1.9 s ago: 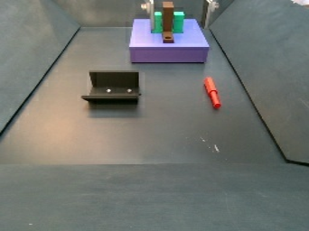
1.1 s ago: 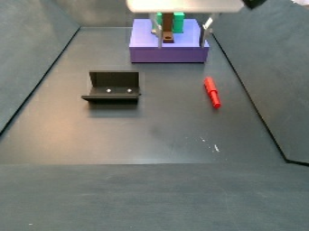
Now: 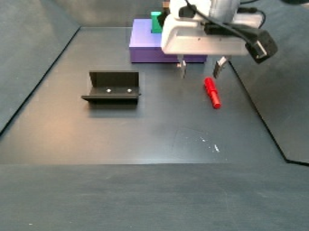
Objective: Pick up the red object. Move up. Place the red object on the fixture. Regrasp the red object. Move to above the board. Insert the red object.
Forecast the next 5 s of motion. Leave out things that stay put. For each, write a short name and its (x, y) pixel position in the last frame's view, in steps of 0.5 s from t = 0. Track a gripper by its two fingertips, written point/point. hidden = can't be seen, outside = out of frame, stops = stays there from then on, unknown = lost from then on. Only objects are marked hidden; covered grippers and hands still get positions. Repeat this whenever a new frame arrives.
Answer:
red peg: (212, 92) (212, 92) (212, 92) (211, 92) (214, 92) (216, 92) (217, 87) (219, 79) (220, 75) (208, 69) (200, 64)
gripper: (182, 76)/(212, 77) (186, 80)/(216, 80) (190, 84)/(220, 83) (199, 85)/(212, 85) (201, 86)/(215, 85) (203, 86)/(216, 85) (202, 85)/(216, 84) (205, 69)/(220, 68) (206, 69)/(220, 69) (194, 62)/(210, 63) (187, 58)/(202, 58)

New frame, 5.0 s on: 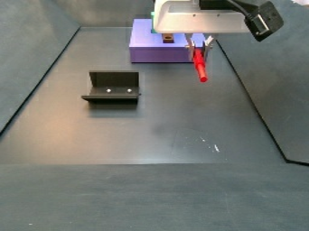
red peg: (200, 64) (182, 61) (163, 54) (147, 56) (135, 58) (127, 66) (120, 74) (118, 75) (116, 75) stops
gripper: (187, 58)/(202, 58) (172, 53)/(188, 54) (155, 44)/(171, 46) (141, 44)/(157, 47) (128, 44)/(144, 46) (119, 53)/(134, 55) (112, 62)/(127, 63) (107, 61)/(122, 62) (95, 57)/(128, 59) (83, 33)/(118, 34) (71, 31)/(108, 33)

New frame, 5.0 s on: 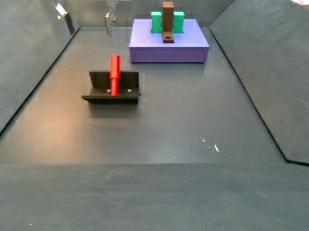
gripper: (71, 31)/(108, 33) (63, 34)/(102, 36) (62, 44)/(102, 46) (86, 50)/(123, 54) (93, 55)/(129, 60) (92, 59)/(127, 64) (96, 63)/(130, 67) (96, 62)/(130, 65) (97, 65)/(131, 69) (107, 66)/(122, 67) (107, 66)/(123, 68)

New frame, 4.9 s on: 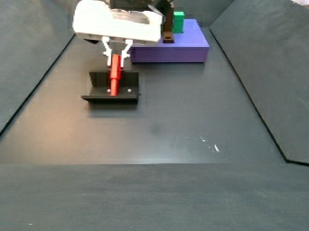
red peg: (115, 74) (112, 69) (110, 65) hidden hidden hidden hidden hidden hidden hidden (168, 18)
gripper: (107, 66)/(123, 68) (109, 66)/(124, 68) (99, 42)/(117, 44) outside outside outside outside outside outside outside (160, 9)/(174, 9)

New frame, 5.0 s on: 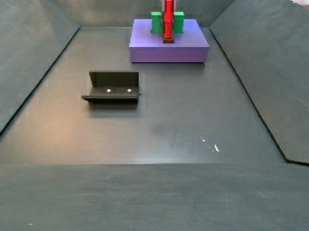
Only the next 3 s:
red peg: (168, 18) (168, 25) (167, 28) (167, 27) (167, 26) (168, 30) (168, 34)
gripper: (160, 9)/(174, 9) (161, 15)/(174, 14) (159, 21)/(171, 21) (159, 22)/(172, 21) (159, 19)/(172, 17) (160, 25)/(172, 23) (160, 27)/(172, 26)

